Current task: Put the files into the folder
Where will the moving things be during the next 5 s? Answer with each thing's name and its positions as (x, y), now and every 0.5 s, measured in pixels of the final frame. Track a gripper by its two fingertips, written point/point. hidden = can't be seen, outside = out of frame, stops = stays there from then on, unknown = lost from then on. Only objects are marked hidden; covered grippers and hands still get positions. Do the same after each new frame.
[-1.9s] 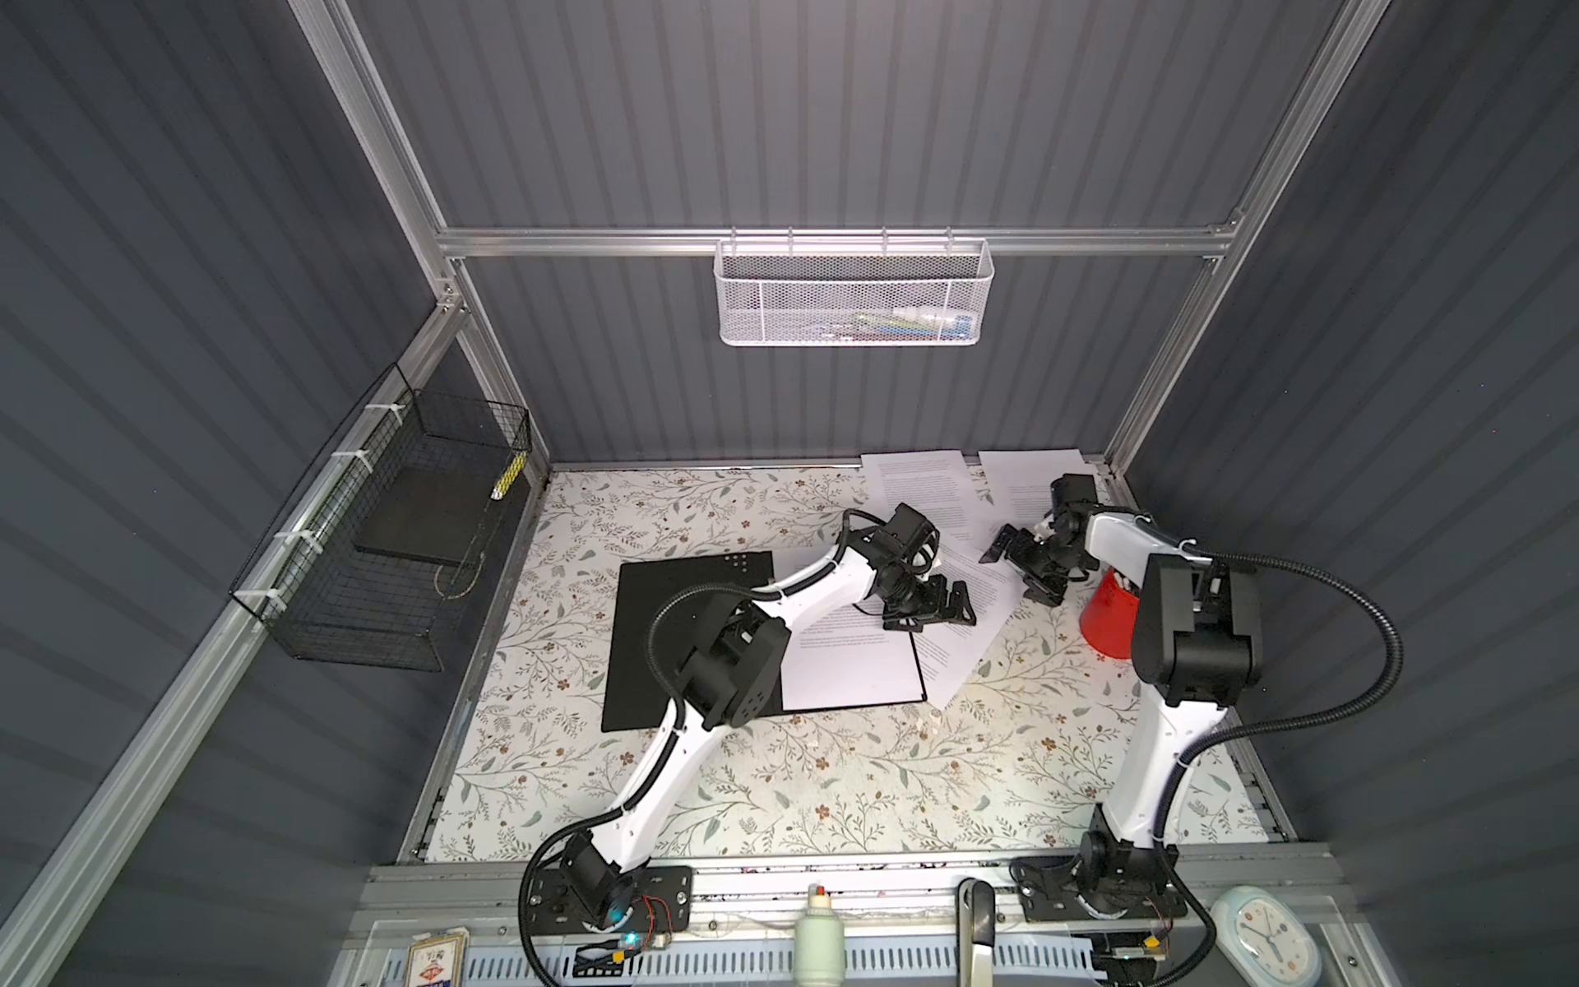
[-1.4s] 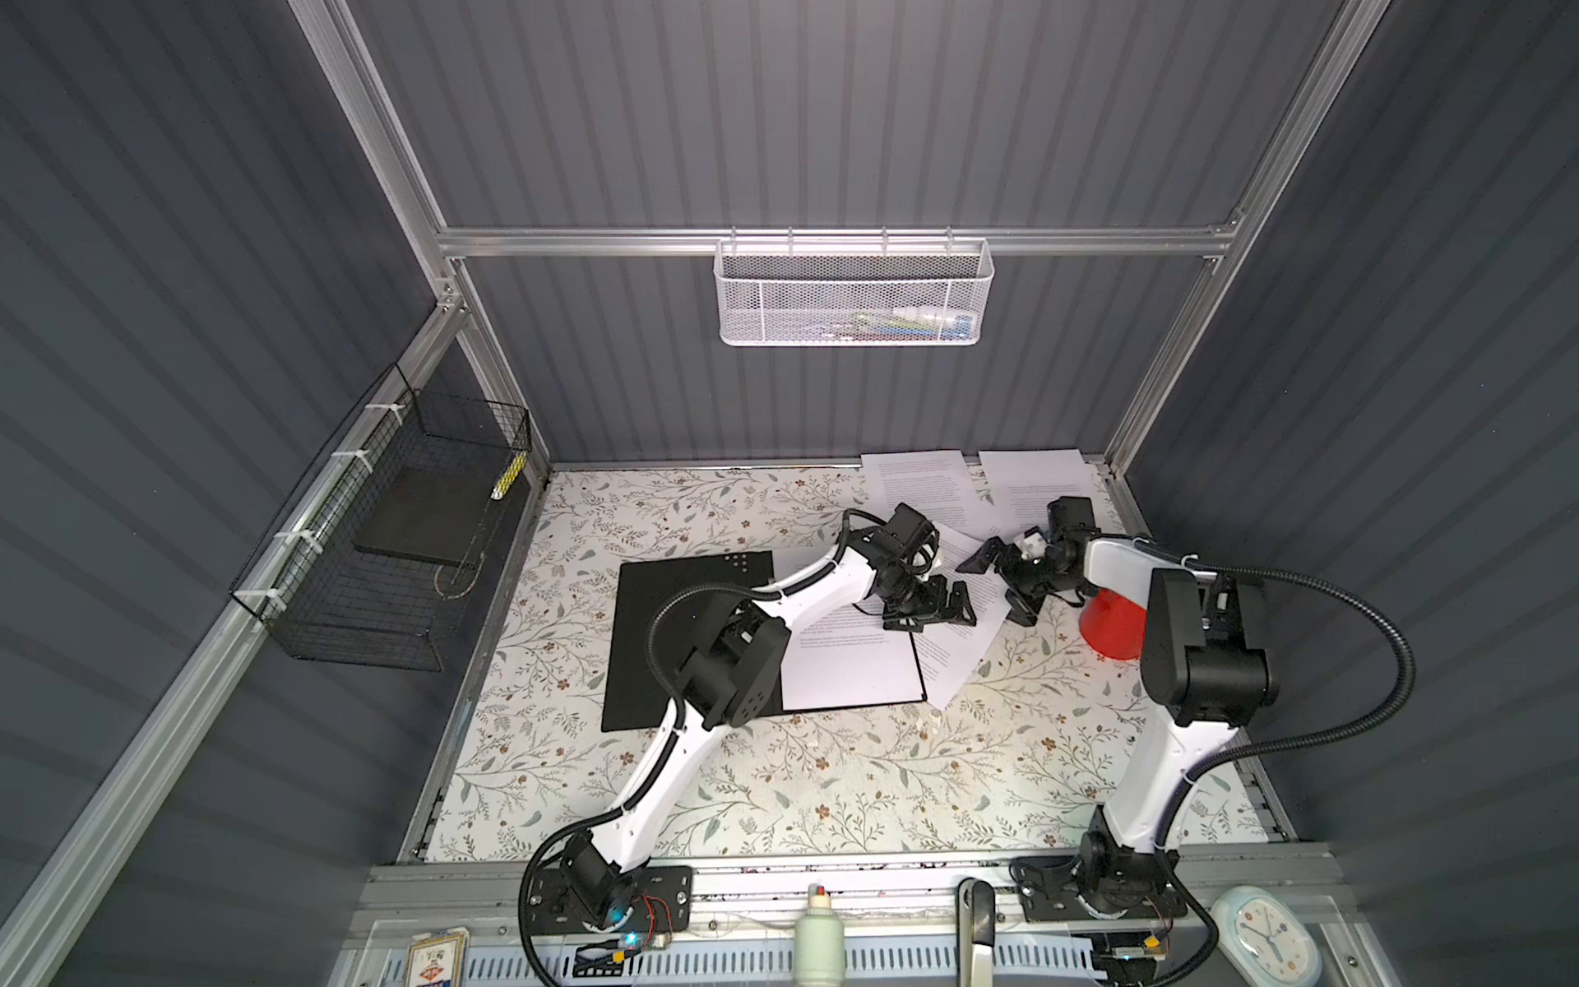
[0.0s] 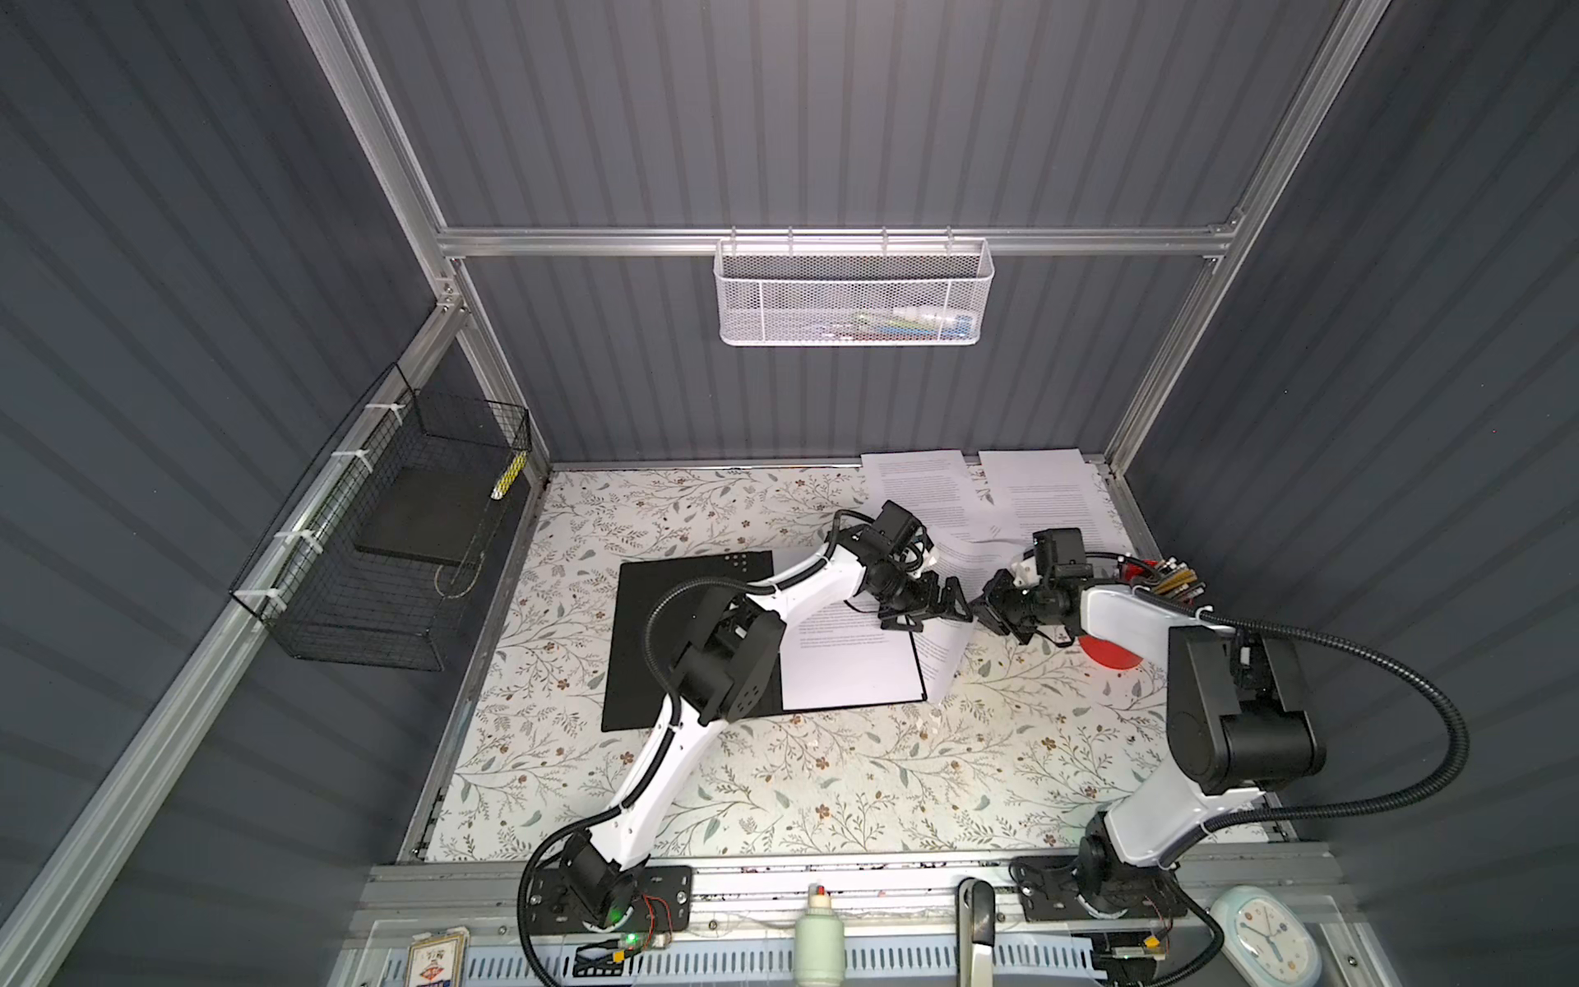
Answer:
printed paper sheet: (938, 607) (955, 597) (976, 558) (963, 521) (858, 537) (854, 619) (859, 617) (849, 614) stops
robot's left gripper: (925, 628)/(971, 620) (934, 613)/(978, 607) (937, 510)/(982, 530) (759, 519)/(824, 526) (727, 554)/(791, 564) (713, 560)/(778, 571) (708, 562)/(774, 574) (710, 567)/(776, 578) (711, 571)/(776, 582) stops
robot's right gripper: (966, 608)/(971, 613) (977, 591)/(979, 592) (993, 553)/(995, 554) (957, 503)/(959, 504) (868, 515)/(869, 515) (901, 596)/(902, 597) (899, 592)/(901, 593) (878, 587)/(880, 587) (874, 593)/(875, 593) (870, 599)/(871, 599) (861, 596)/(880, 598)

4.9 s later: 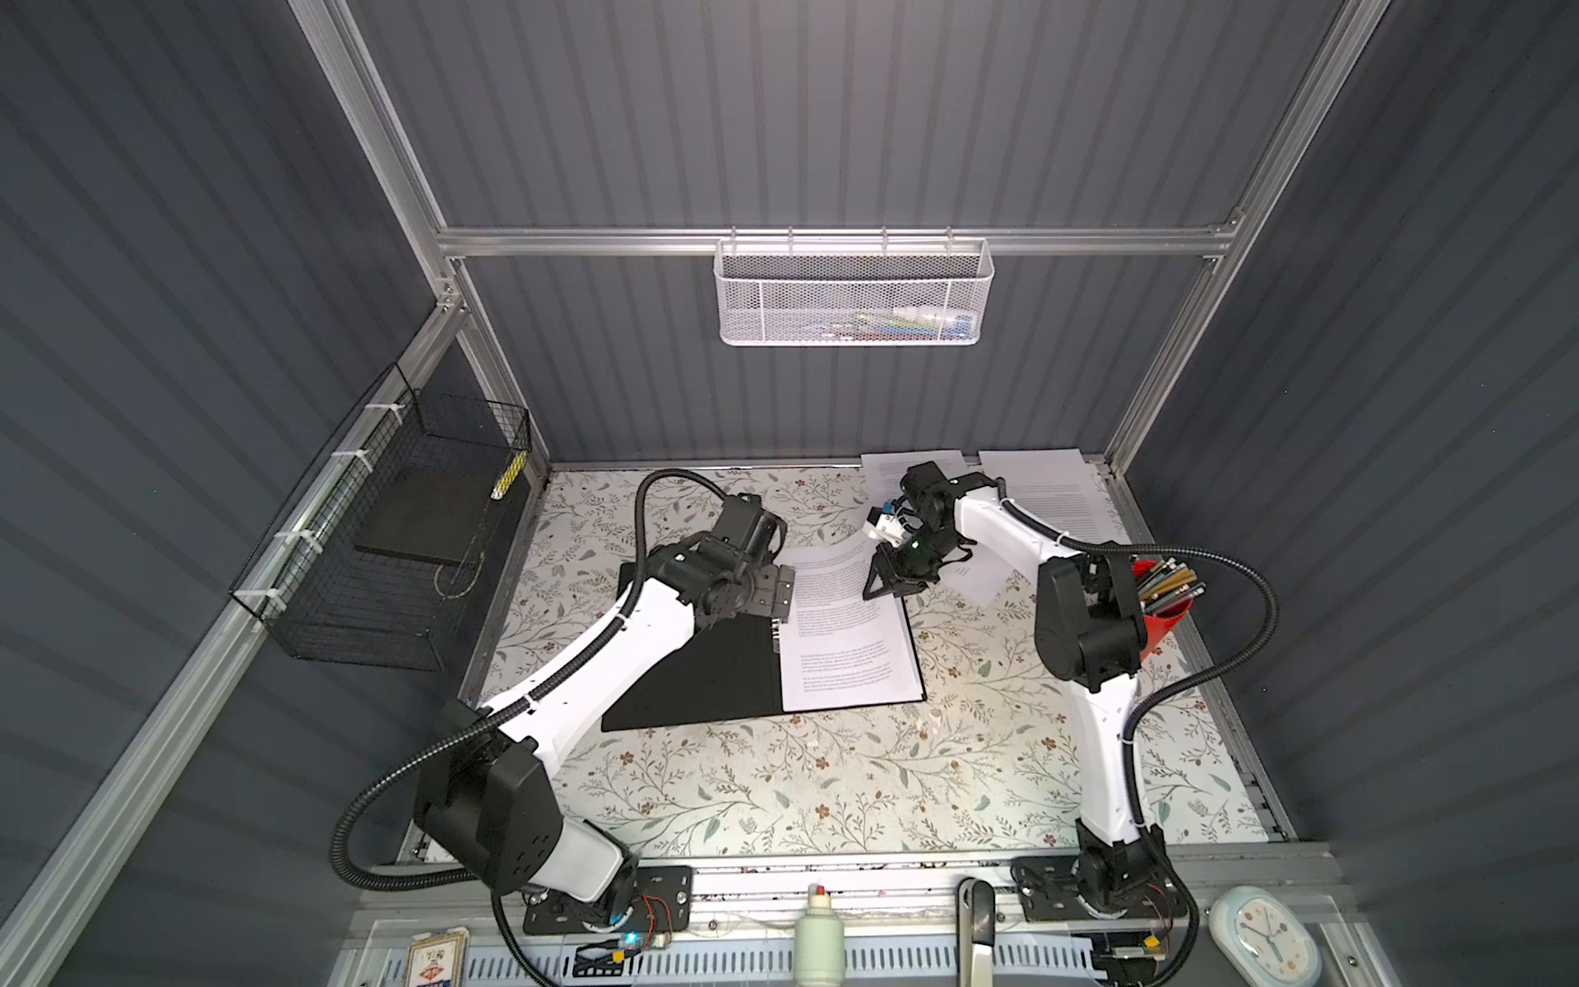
black folder: (762, 634) (762, 634) (762, 634) (762, 634) (762, 635) (757, 651) (745, 691) (743, 706) stops
printed paper sheet: (846, 622) (846, 627) (846, 627) (846, 627) (846, 628) (844, 644) (834, 693) (832, 708) stops
robot's left gripper: (715, 577)/(779, 588) (718, 587)/(781, 594) (732, 553)/(776, 546) (770, 535)/(807, 531) (776, 540)/(812, 536) (779, 559)/(814, 554) (781, 592)/(817, 587) (749, 562)/(803, 556) (752, 525)/(808, 518) (799, 538)/(855, 538) (829, 542)/(871, 541)
robot's right gripper: (864, 597)/(877, 598) (861, 594)/(903, 597) (881, 577)/(929, 586) (879, 609)/(924, 624) (877, 612)/(920, 630) (872, 626)/(912, 648) (877, 647)/(918, 673) (903, 558)/(947, 583) (916, 522)/(957, 548) (902, 540)/(941, 567) (893, 574)/(933, 603)

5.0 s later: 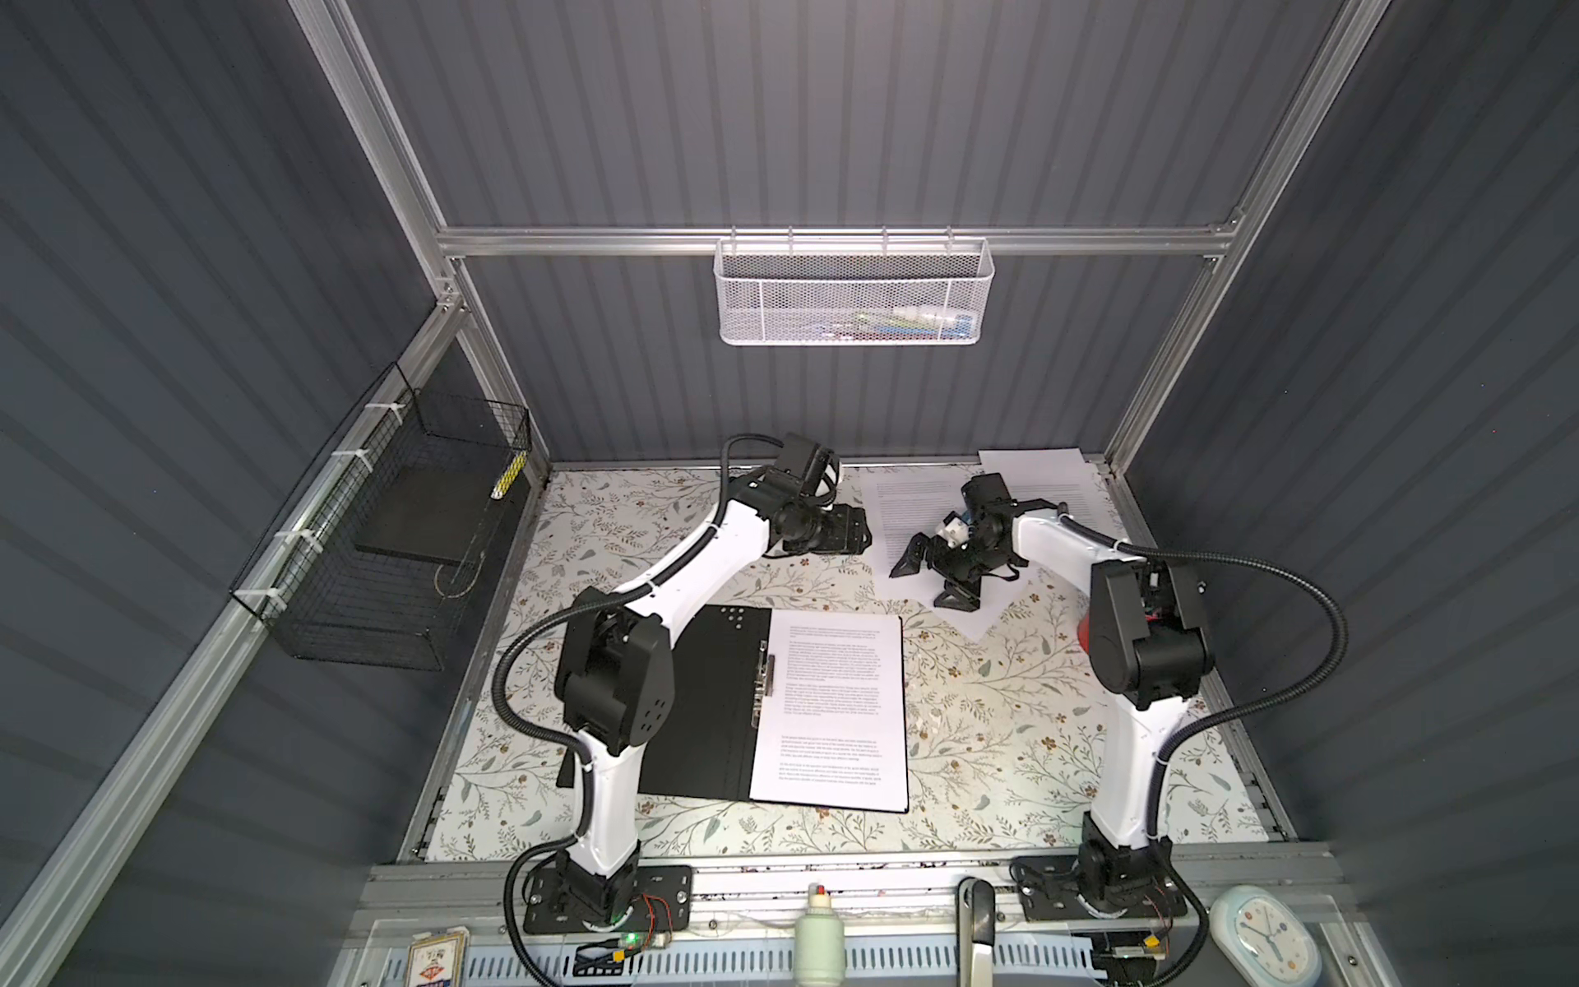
robot's left gripper: (829, 542)/(871, 541) (892, 571)/(925, 569) (889, 586)/(920, 583) (855, 586)/(887, 583) (855, 586)/(886, 584) (856, 587)/(888, 585) (857, 588)/(888, 586) (853, 589)/(885, 589) (849, 598)/(880, 603) stops
robot's right gripper: (893, 574)/(933, 603) (950, 532)/(988, 566) (957, 549)/(995, 583) (956, 548)/(993, 582) (933, 537)/(969, 568) (914, 541)/(948, 573) (905, 519)/(930, 552) (926, 500)/(958, 532) (938, 507)/(972, 538) (939, 488)/(967, 523) (920, 489)/(947, 523)

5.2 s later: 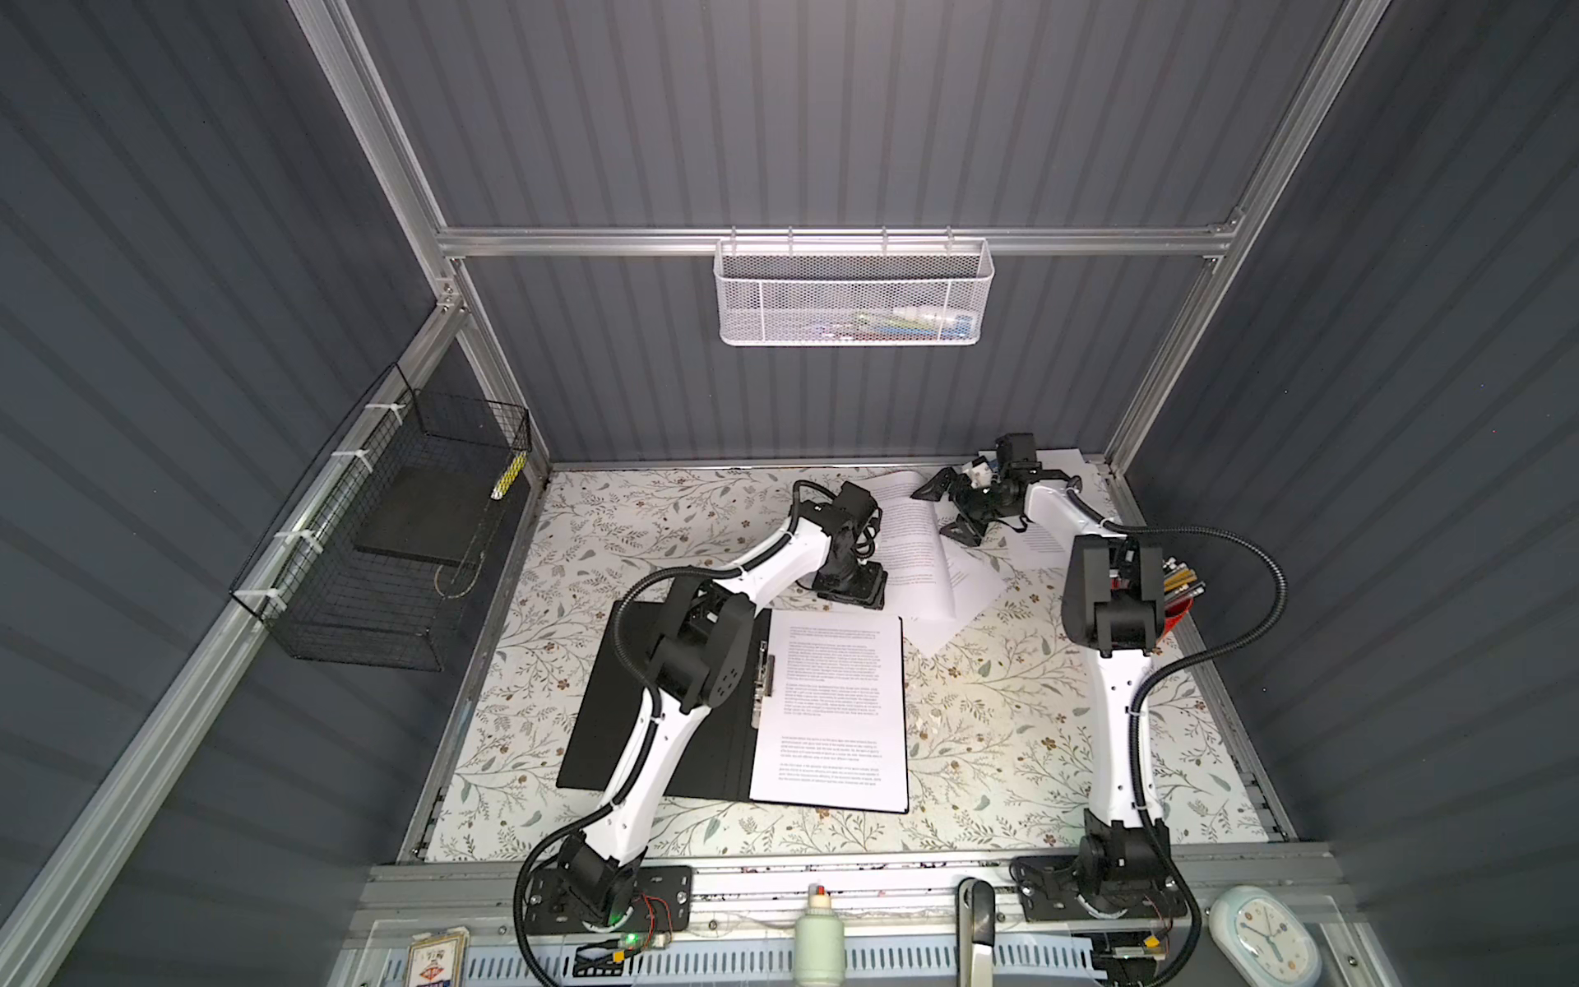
printed paper sheet: (898, 545) (891, 543) (892, 548) (896, 548) (896, 548) (900, 551) (919, 567) (926, 584) stops
printed paper sheet: (913, 568) (913, 568) (910, 570) (910, 570) (910, 570) (914, 573) (931, 589) (935, 606) stops
robot's left gripper: (851, 602)/(882, 608) (850, 602)/(882, 606) (848, 600)/(879, 601) (857, 590)/(890, 587) (870, 543)/(907, 540) (867, 560)/(904, 556) (892, 584)/(928, 585) (893, 602)/(929, 606) stops
robot's right gripper: (912, 497)/(938, 531) (911, 513)/(929, 552) (907, 520)/(928, 558) (927, 518)/(958, 551) (927, 515)/(959, 548) (935, 512)/(965, 545) (946, 502)/(976, 534) (941, 502)/(971, 534) (918, 517)/(955, 544) (923, 537)/(951, 572) (938, 541)/(954, 563)

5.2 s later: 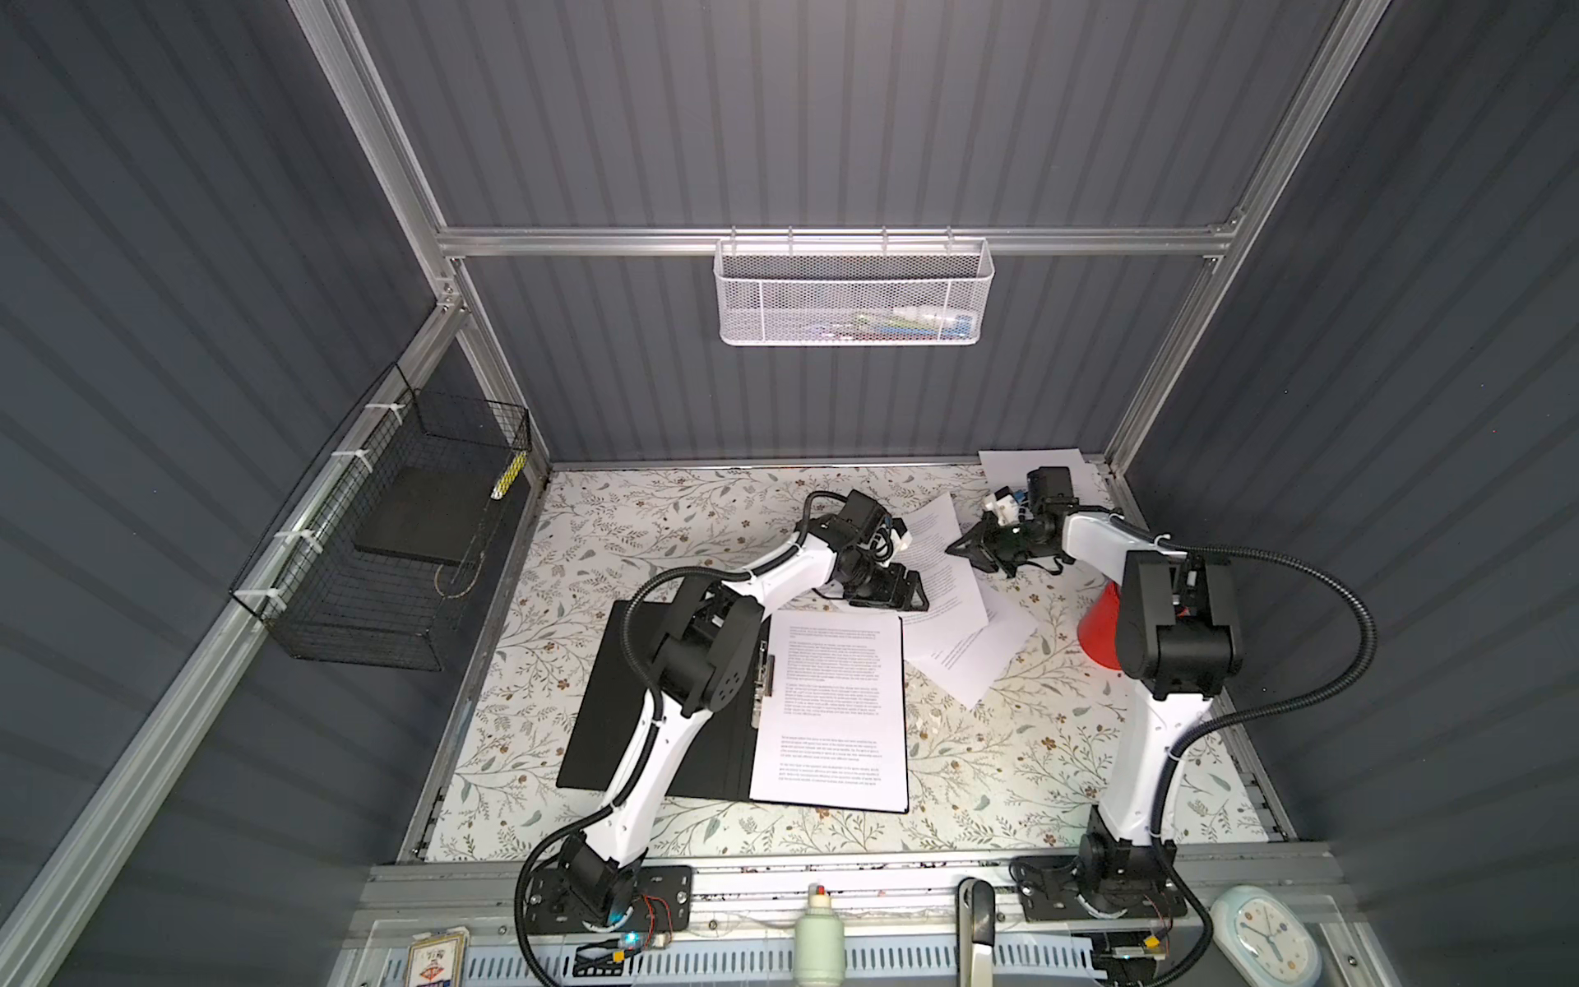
printed paper sheet: (930, 580) (919, 550) (908, 521) (896, 632) (868, 662) (839, 692) (833, 703) stops
robot's left gripper: (890, 605)/(925, 608) (868, 523)/(918, 525) (726, 564)/(789, 564) (697, 585)/(763, 588) (699, 602)/(763, 607) (701, 610)/(765, 615) (704, 613)/(768, 618) (705, 614)/(769, 619) (706, 615)/(770, 620) (706, 616)/(770, 621) (728, 615)/(789, 620)
robot's right gripper: (946, 550)/(952, 556) (971, 516)/(972, 517) (900, 505)/(902, 506) (925, 608)/(926, 608) (913, 669)/(915, 670) (895, 673)/(896, 673) (886, 682)/(887, 683) (883, 688)/(885, 689) (880, 690)/(883, 691) (862, 684)/(893, 701) (863, 661)/(916, 684)

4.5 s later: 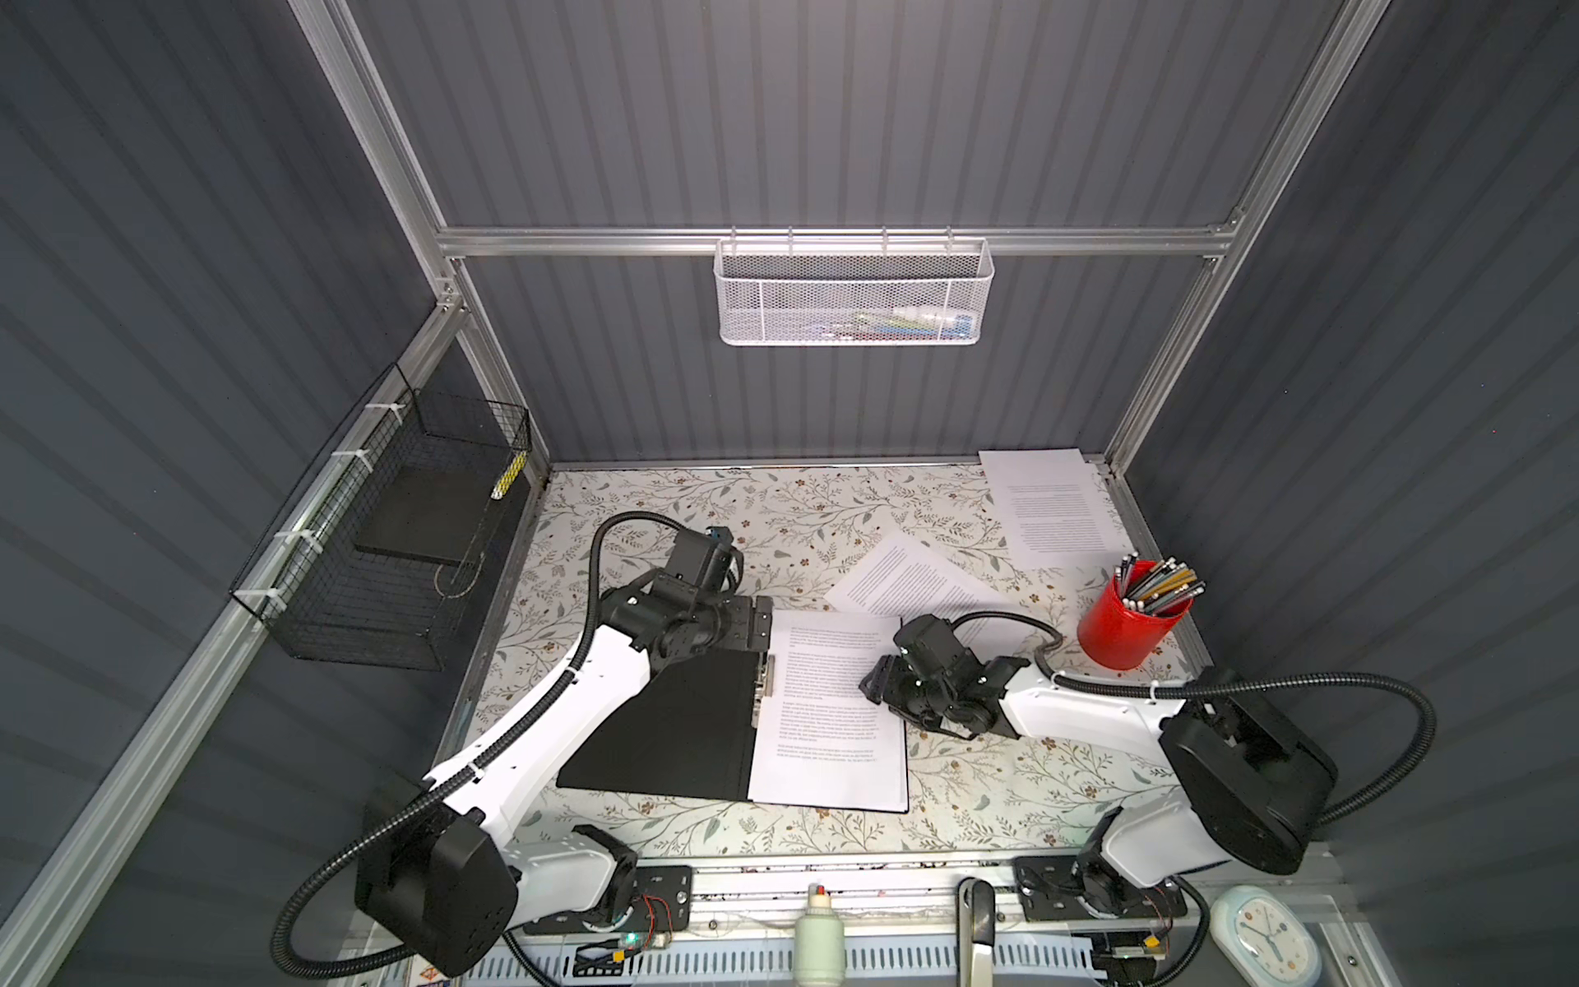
robot's left gripper: (706, 616)/(770, 621) (728, 615)/(789, 620) (823, 599)/(880, 602) (852, 593)/(905, 594) (846, 583)/(897, 580) (850, 570)/(899, 568) (851, 570)/(900, 569) (848, 569)/(896, 568) (848, 568)/(896, 567) (851, 569)/(898, 568) (832, 562)/(879, 560)
robot's right gripper: (862, 684)/(893, 701) (863, 661)/(916, 684) (945, 589)/(997, 614) (968, 586)/(1018, 612) (981, 581)/(1030, 607) (967, 582)/(1013, 609) (953, 582)/(995, 611) (975, 584)/(1021, 614) (981, 585)/(1027, 617) (966, 583)/(1008, 616) (985, 585)/(1031, 617)

